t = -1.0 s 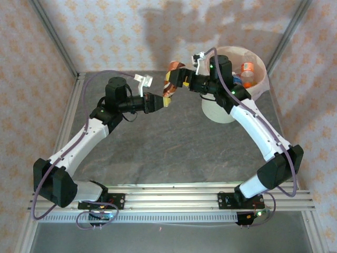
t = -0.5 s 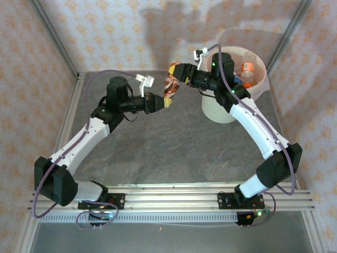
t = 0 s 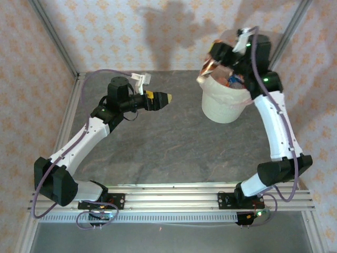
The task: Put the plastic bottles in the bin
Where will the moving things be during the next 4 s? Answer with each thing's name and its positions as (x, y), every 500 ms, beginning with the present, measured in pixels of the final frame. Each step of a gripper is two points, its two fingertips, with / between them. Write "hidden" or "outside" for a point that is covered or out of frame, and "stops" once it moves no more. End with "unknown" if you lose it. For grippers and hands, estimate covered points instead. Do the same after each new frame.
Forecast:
brown and orange labelled bottle: (211, 60) (244, 63) (233, 73) (231, 75) (231, 74) (231, 74) (230, 73) (229, 72) (229, 71)
robot's left gripper: (159, 94)/(170, 96) (134, 98)/(147, 89) (129, 100)/(142, 89) (127, 101)/(141, 91) (104, 102)/(120, 91) (85, 116)/(104, 108) (95, 123)/(113, 119) (96, 120)/(114, 116) (96, 120)/(114, 116)
robot's right gripper: (211, 48)/(219, 51) (242, 50)/(252, 52) (232, 58)/(251, 62) (236, 61)/(258, 65) (256, 74)/(280, 82) (255, 109)/(274, 121) (236, 112)/(253, 119) (229, 119)/(246, 123) (228, 115)/(245, 119)

